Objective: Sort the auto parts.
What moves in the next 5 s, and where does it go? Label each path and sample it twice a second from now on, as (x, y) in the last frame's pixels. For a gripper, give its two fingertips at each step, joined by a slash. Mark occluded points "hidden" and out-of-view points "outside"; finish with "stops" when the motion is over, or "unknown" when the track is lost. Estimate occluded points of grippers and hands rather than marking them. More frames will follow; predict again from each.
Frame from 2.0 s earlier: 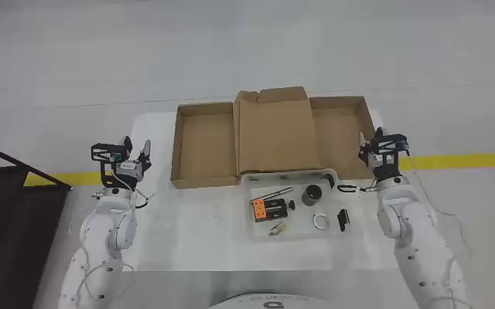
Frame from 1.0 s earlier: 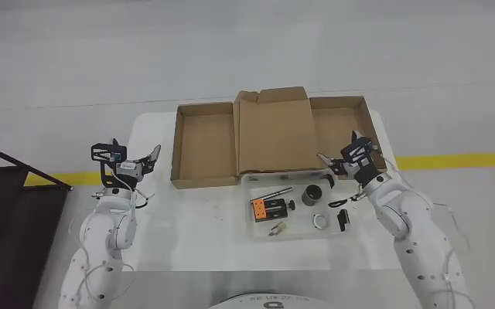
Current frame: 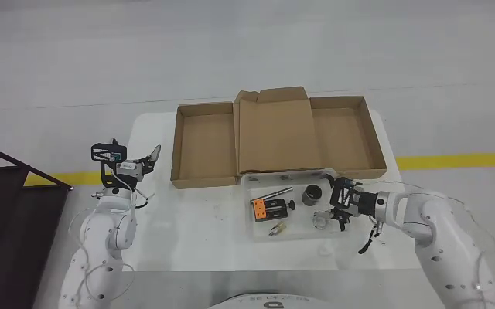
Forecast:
dark metal cylinder sleeve: (312, 195) (312, 195) (312, 195) (311, 195) (310, 195) (322, 177) (336, 156) (349, 142) (353, 137) stops
robot's right gripper: (315, 218)/(327, 173) (307, 216)/(318, 178) (306, 212)/(317, 178) (304, 205)/(311, 184) (304, 204)/(310, 184) (308, 202)/(313, 181) (346, 153)/(352, 138) (350, 131)/(364, 126) (345, 134)/(361, 129) (345, 133)/(373, 121) (344, 172)/(359, 136)

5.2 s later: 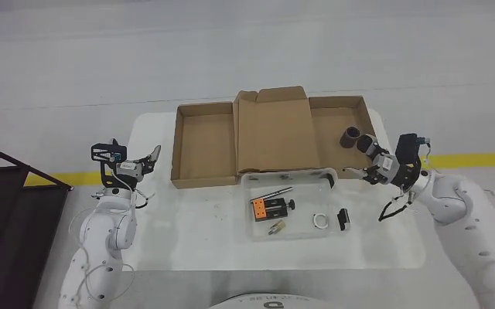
black and orange vise: (271, 209) (271, 209) (271, 209) (271, 209) (271, 207) (272, 205) (280, 199) (284, 199) stops
robot's left gripper: (111, 141)/(161, 146) (111, 141)/(161, 146) (111, 141)/(161, 146) (111, 141)/(161, 146) (111, 141)/(161, 146) (111, 141)/(161, 146) (111, 141)/(161, 146) (111, 141)/(161, 146) (111, 141)/(161, 146) (130, 135)/(182, 150) (154, 139)/(203, 162)
robot's right gripper: (344, 172)/(359, 136) (307, 205)/(312, 169) (301, 218)/(302, 181) (291, 214)/(289, 190) (285, 214)/(283, 193) (284, 210)/(282, 195) (293, 199)/(293, 195) (296, 200)/(296, 196) (295, 209)/(295, 189) (301, 203)/(303, 184) (314, 203)/(325, 163)

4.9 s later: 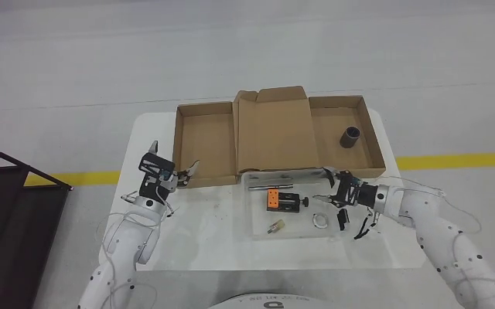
black and orange vise: (285, 201) (285, 201) (285, 201) (285, 201) (285, 201) (286, 201) (287, 201) (288, 202) (289, 200) (276, 189) (228, 148)
robot's left gripper: (152, 141)/(200, 161) (223, 172)/(240, 222) (231, 172)/(245, 220) (276, 194)/(277, 218) (276, 187)/(278, 210) (277, 179)/(279, 216) (278, 182)/(279, 218) (280, 187)/(281, 214) (282, 189)/(283, 211) (272, 182)/(274, 206) (215, 139)/(228, 160)

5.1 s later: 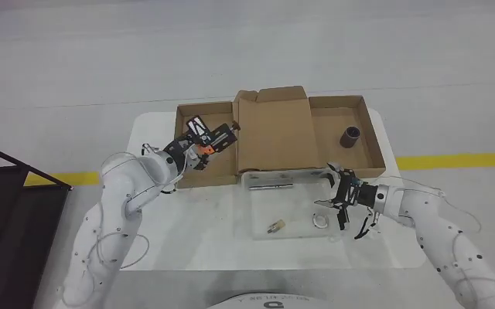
black and orange vise: (219, 140) (213, 145) (212, 150) stops
robot's left gripper: (203, 133)/(217, 152) (199, 139)/(211, 155) (196, 134)/(218, 161) (199, 129)/(225, 161) (212, 135)/(236, 175) stops
robot's right gripper: (315, 206)/(327, 162) (315, 206)/(327, 162) (315, 206)/(327, 162) (315, 206)/(327, 162) (315, 206)/(327, 162) (308, 226)/(305, 175) (294, 230)/(286, 197) (288, 238)/(276, 205) (282, 235)/(273, 213) (280, 232)/(271, 212) (279, 232)/(269, 211)

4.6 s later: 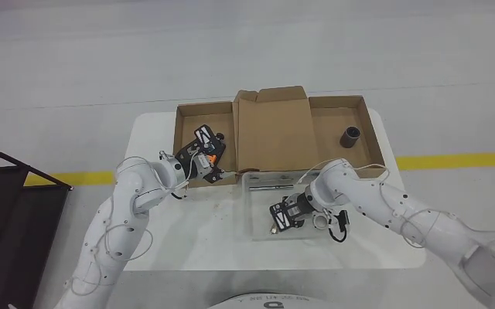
small brass and steel fitting: (276, 228) (275, 228) (272, 224) (269, 219) (275, 208) (309, 177) (350, 134) (345, 142) (341, 149) (339, 155) (338, 154)
robot's right gripper: (280, 232)/(271, 212) (280, 234)/(269, 209) (278, 234)/(268, 213) (273, 220)/(271, 216) (280, 208)/(279, 204) (313, 178)/(313, 175) (353, 139)/(354, 137) (346, 138)/(348, 136) (342, 147)/(355, 131) (339, 165)/(358, 131) (336, 174)/(355, 136)

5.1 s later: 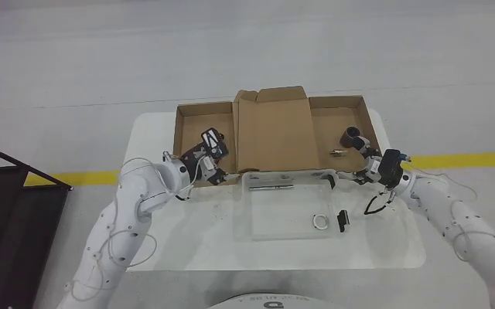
robot's left gripper: (216, 135)/(239, 177) (259, 168)/(265, 215) (260, 165)/(266, 211) (276, 184)/(276, 227) (273, 183)/(275, 215) (272, 184)/(274, 211) (276, 190)/(277, 213) (271, 178)/(273, 210) (273, 184)/(275, 209) (273, 181)/(275, 204) (269, 171)/(273, 213)

